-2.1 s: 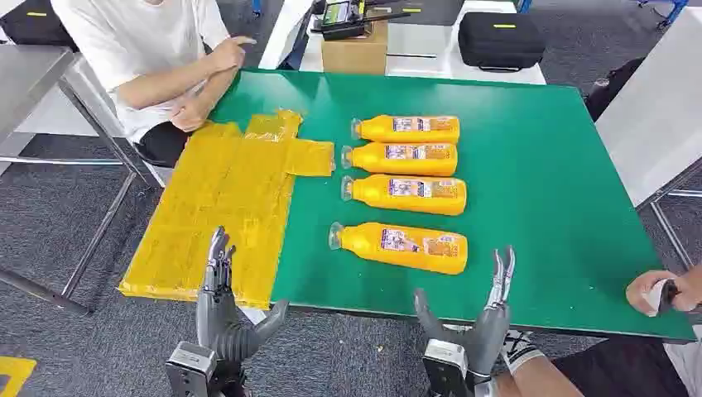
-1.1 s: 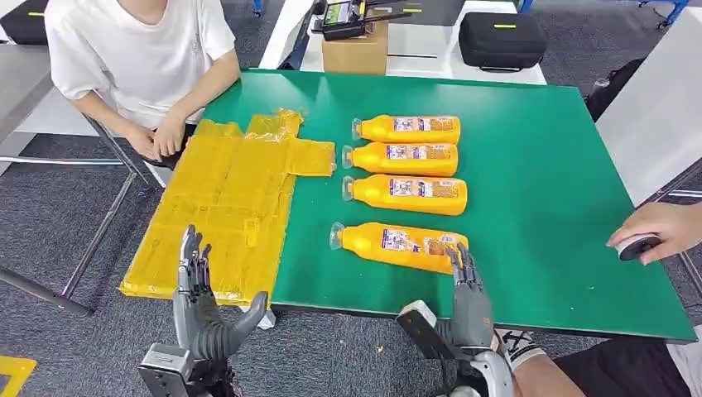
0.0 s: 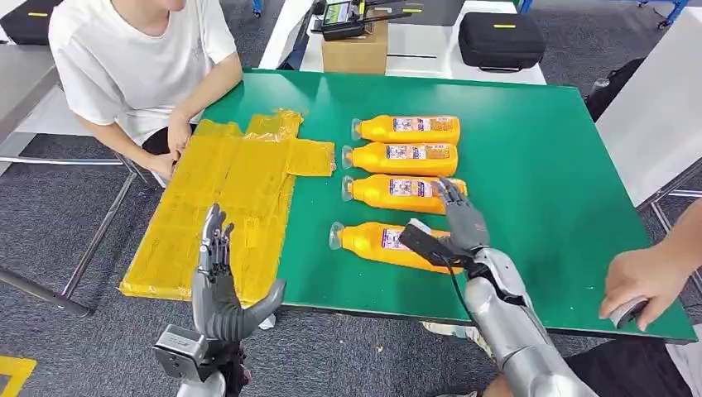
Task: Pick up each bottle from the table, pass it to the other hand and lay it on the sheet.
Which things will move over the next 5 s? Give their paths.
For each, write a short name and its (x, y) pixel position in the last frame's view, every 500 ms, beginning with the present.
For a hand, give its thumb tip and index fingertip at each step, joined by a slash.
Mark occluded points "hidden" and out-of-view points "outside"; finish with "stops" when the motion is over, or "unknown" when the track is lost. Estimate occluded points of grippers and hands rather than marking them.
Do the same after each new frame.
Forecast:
orange detergent bottle: (401, 247) (403, 242) (404, 238) (403, 239) (403, 240) (401, 238) (392, 237) (378, 236) (351, 238) (299, 259) (259, 279)
small black and white handheld device: (629, 313) (636, 310) (655, 291) (659, 292) (650, 291) (668, 288) (698, 287) hidden hidden hidden hidden
left robot hand: (281, 282)/(216, 204) (282, 282)/(217, 203) (283, 282)/(217, 204) (280, 285)/(213, 207) (277, 285)/(210, 207) (271, 283)/(202, 208) (267, 287)/(211, 214) (277, 301)/(242, 225) (301, 321)/(268, 236) (306, 319)/(276, 234) (296, 297)/(271, 215)
right robot hand: (422, 236)/(438, 182) (404, 252)/(407, 203) (402, 252)/(405, 208) (404, 256)/(411, 211) (404, 257)/(406, 217) (406, 260)/(408, 222) (400, 267)/(409, 225) (380, 273)/(398, 225) (355, 275)/(369, 221) (319, 293)/(314, 233) (295, 310)/(272, 248)
human hand on the right: (642, 326)/(602, 316) (644, 326)/(607, 310) (660, 306)/(625, 287) (663, 306)/(636, 288) (653, 304)/(628, 288) (670, 299)/(651, 293) (700, 304)/(691, 305) (700, 312)/(694, 301) stops

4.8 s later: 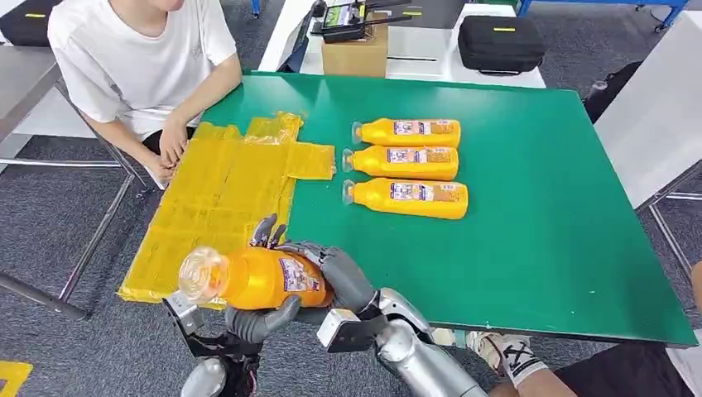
orange detergent bottle: (263, 279) (252, 281) (246, 265) (240, 247) (236, 236) (279, 232) (267, 228) (258, 229) (267, 234) (254, 203) (242, 172)
orange detergent bottle: (408, 197) (408, 197) (408, 197) (408, 197) (408, 197) (408, 197) (408, 197) (408, 197) (419, 246) (415, 249) (410, 252)
left robot hand: (295, 298)/(273, 216) (297, 295)/(268, 214) (273, 286)/(261, 231) (270, 261)/(254, 214) (268, 246)/(249, 203) (287, 261)/(271, 201) (281, 258)/(286, 207) (274, 252)/(278, 211) (294, 251)/(295, 193) (267, 245)/(253, 188) (241, 239)/(210, 184)
right robot hand: (298, 309)/(276, 247) (291, 311)/(267, 249) (267, 328)/(259, 234) (300, 330)/(284, 238) (328, 317)/(313, 230) (336, 336)/(328, 237) (388, 334)/(381, 239) (421, 319)/(418, 230) (432, 304)/(434, 225) (431, 292)/(438, 224) (429, 280)/(442, 224)
human hand (white-shirted person's right) on the left: (172, 170)/(169, 184) (172, 170)/(169, 184) (171, 170)/(168, 184) (170, 165)/(169, 177) (169, 160)/(169, 171) (163, 151)/(165, 166) (179, 90)/(179, 104) (335, 168)/(354, 154) (382, 252)/(421, 232) (328, 218)/(365, 200) (273, 184)/(308, 167)
middle human hand (white-shirted person's left): (161, 150)/(167, 167) (158, 150)/(165, 167) (157, 150)/(163, 166) (159, 150)/(165, 165) (160, 149)/(166, 165) (165, 147)/(169, 162) (161, 133)/(166, 143) (167, 138)/(172, 149) stops
human hand on the right: (700, 310)/(697, 298) (700, 310)/(697, 298) (700, 307)/(697, 296) outside outside outside outside (700, 302)/(697, 293) (699, 304)/(686, 292) (686, 302)/(666, 289) (673, 301)/(647, 287)

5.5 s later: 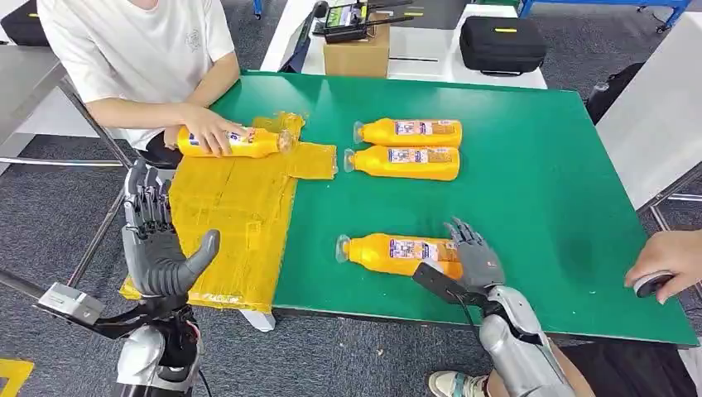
orange detergent bottle: (406, 256) (400, 238) (396, 225) (387, 221) (347, 233) (323, 245) (305, 255) (287, 264) (273, 256) (260, 248) (246, 240)
orange detergent bottle: (404, 162) (404, 162) (404, 162) (404, 162) (404, 162) (404, 162) (404, 162) (404, 162) (408, 196) (412, 230) (417, 263)
left robot hand: (214, 232)/(168, 179) (220, 231)/(182, 180) (227, 230)/(196, 182) (269, 257)/(230, 195) (318, 306)/(285, 226) (325, 309)/(297, 234) (322, 301)/(298, 234) (318, 293)/(298, 234) (297, 284)/(285, 228) (276, 275)/(271, 222) (254, 267)/(258, 216)
right robot hand: (428, 269)/(446, 224) (422, 263)/(433, 219) (420, 259)/(423, 217) (402, 265)/(415, 221) (367, 283)/(381, 227) (349, 299)/(353, 231) (336, 313)/(328, 234) (324, 328)/(303, 238) (344, 332)/(328, 241) (364, 336)/(353, 244) (384, 340)/(378, 247)
human hand (white-shirted person's right) on the left: (219, 149)/(251, 134) outside outside outside outside outside outside (335, 144)/(363, 116) (348, 181)/(380, 159) (362, 218)/(397, 201) (375, 254)/(415, 243)
human hand on the right: (660, 299)/(627, 284) (655, 293)/(626, 279) (661, 285)/(633, 279) (695, 293)/(684, 284) outside outside outside outside outside outside (700, 307)/(699, 298)

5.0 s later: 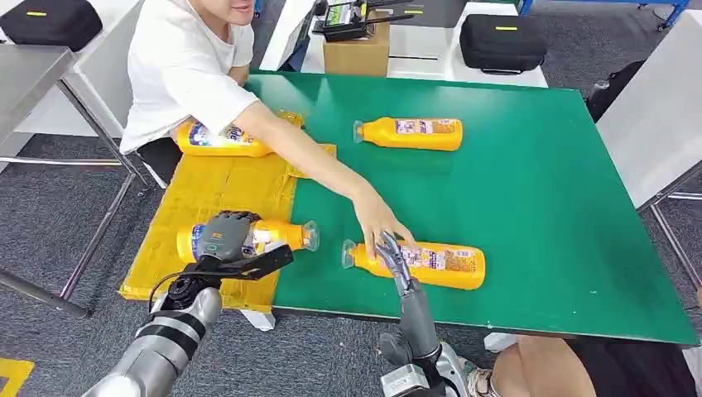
orange detergent bottle: (246, 240) (258, 235) (260, 236) (222, 180) (222, 174) (222, 169) stops
orange detergent bottle: (417, 263) (417, 263) (417, 263) (417, 263) (416, 260) (415, 257) (401, 248) (390, 238) (386, 232) (373, 238) (374, 225)
small black and white handheld device: hidden hidden (698, 293) (646, 251) (636, 265) (626, 278) (623, 291) (619, 290) (626, 291) (672, 282) hidden
left robot hand: (254, 267)/(258, 216) (275, 258)/(280, 208) (271, 275)/(284, 212) (246, 237)/(240, 182) (224, 246)/(218, 185) (203, 255)/(196, 188) (205, 252)/(199, 188) (212, 250)/(204, 188) (214, 252)/(205, 191) (227, 252)/(202, 197) (235, 264)/(214, 215)
right robot hand: (384, 340)/(378, 247) (397, 325)/(389, 238) (407, 316)/(399, 229) (373, 330)/(386, 246) (404, 305)/(423, 237) (435, 280)/(461, 229) (429, 269)/(443, 219) (415, 260)/(420, 216) (410, 256)/(414, 216) (400, 269)/(404, 226) (392, 268)/(410, 223)
human hand (white-shirted person's right) on the left: (375, 254)/(415, 243) (252, 148)/(267, 150) (208, 203)/(195, 249) (180, 159)/(183, 177) (173, 155)/(171, 173) (166, 151)/(159, 170) (162, 150)/(155, 172) (159, 152)/(155, 175) (136, 170)/(127, 186) (227, 79)/(234, 93) (370, 122)/(392, 106)
middle human hand (white-shirted person's left): outside (173, 137)/(181, 147) (177, 132)/(181, 145) (171, 129)/(178, 143) (169, 132)/(174, 145) (166, 134)/(170, 148) (163, 139)/(165, 154) (160, 143)/(162, 158) (167, 136)/(172, 149) (175, 132)/(179, 145) (174, 132)/(179, 143)
human hand on the right: (700, 307)/(699, 298) (700, 310)/(694, 299) (700, 287)/(686, 298) (650, 263)/(622, 249) (640, 278)/(611, 262) (631, 292)/(601, 276) (627, 305)/(601, 289) (622, 303)/(600, 285) (633, 304)/(609, 288) (688, 290)/(658, 294) (700, 307)/(682, 296)

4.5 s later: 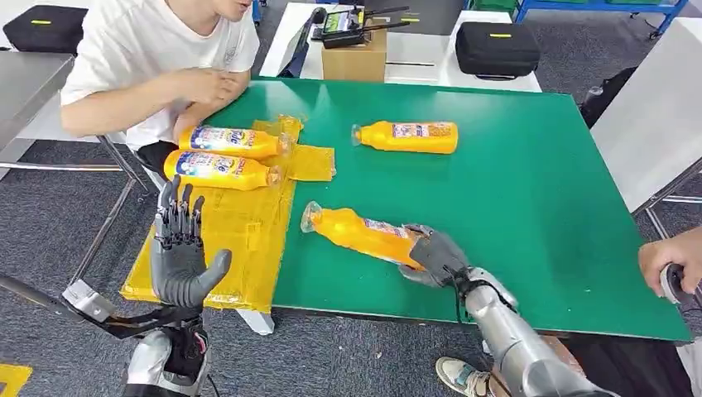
orange detergent bottle: (373, 238) (374, 225) (336, 254) (322, 263) (295, 257) (264, 257) (252, 243) (282, 224) (279, 211) (261, 204) (252, 222)
orange detergent bottle: (409, 134) (409, 134) (408, 146) (405, 207) (400, 265) stops
left robot hand: (227, 252)/(202, 197) (235, 264)/(214, 215) (292, 313)/(269, 218) (330, 322)/(309, 219) (332, 305)/(315, 219) (319, 290)/(302, 219) (305, 276)/(283, 224) (293, 256)/(268, 207) (278, 243)/(260, 198) (256, 233)/(249, 185) (255, 242)/(242, 196)
right robot hand: (400, 269)/(404, 226) (392, 268)/(410, 223) (363, 293)/(373, 236) (339, 301)/(344, 241) (324, 300)/(331, 237) (304, 314)/(306, 240) (281, 317)/(301, 237) (280, 346)/(276, 255) (298, 353)/(269, 273) (296, 354)/(263, 278) (295, 359)/(266, 286)
human hand (white-shirted person's right) on the left: (227, 79)/(234, 93) (370, 122)/(392, 106) (378, 145)/(404, 129) (368, 200)/(400, 186) (334, 222)/(368, 219) (223, 86)/(228, 99) (177, 118)/(180, 130) (168, 132)/(173, 141) (168, 134)/(173, 143) (168, 135)/(174, 143) (166, 126)/(173, 135)
middle human hand (white-shirted person's left): (175, 132)/(179, 145) (174, 132)/(179, 143) outside outside outside (172, 128)/(178, 140) (170, 125)/(176, 138) (164, 121)/(174, 137) stops
human hand on the right: (688, 290)/(658, 294) (700, 307)/(682, 296) (700, 334)/(689, 318) outside outside outside outside outside outside outside outside

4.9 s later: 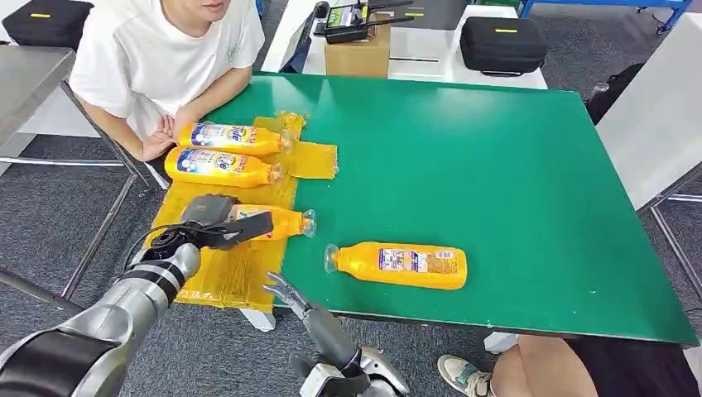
orange detergent bottle: (251, 223) (258, 220) (258, 219) (234, 207) (210, 194) (207, 189) stops
orange detergent bottle: (399, 264) (399, 264) (399, 264) (398, 261) (397, 257) (397, 252) (397, 250) (396, 246) (395, 241) (395, 237) (365, 222)
small black and white handheld device: hidden hidden hidden hidden (632, 297) (632, 304) (630, 304) (626, 298) (627, 294) (662, 307) hidden
left robot hand: (252, 241)/(236, 198) (268, 246)/(269, 188) (271, 228)/(260, 163) (230, 236)/(205, 180) (189, 244)/(149, 196) (186, 240)/(142, 193) (188, 238)/(143, 194) (193, 243)/(149, 198) (198, 249)/(156, 204) (199, 249)/(162, 206) (240, 281)/(194, 214)
right robot hand: (294, 360)/(264, 287) (298, 359)/(273, 283) (315, 350)/(292, 274) (362, 315)/(356, 245) (410, 281)/(419, 216) (414, 270)/(421, 214) (411, 269)/(417, 213) (408, 265)/(417, 212) (408, 261)/(417, 213) (415, 262)/(416, 219) (369, 260)/(390, 216)
human hand (white-shirted person's right) on the left: (168, 134)/(174, 143) (158, 93)/(168, 106) (211, 184)/(197, 214) (206, 168)/(202, 195) (201, 152)/(207, 176) (203, 147)/(213, 170) stops
human hand on the right: outside outside (700, 305)/(695, 293) (676, 309)/(656, 297) (651, 314)/(617, 301) (644, 322)/(606, 306) (638, 320)/(608, 300) (633, 313)/(608, 291) (635, 310)/(610, 288) (676, 325)/(642, 313) (699, 331)/(680, 313)

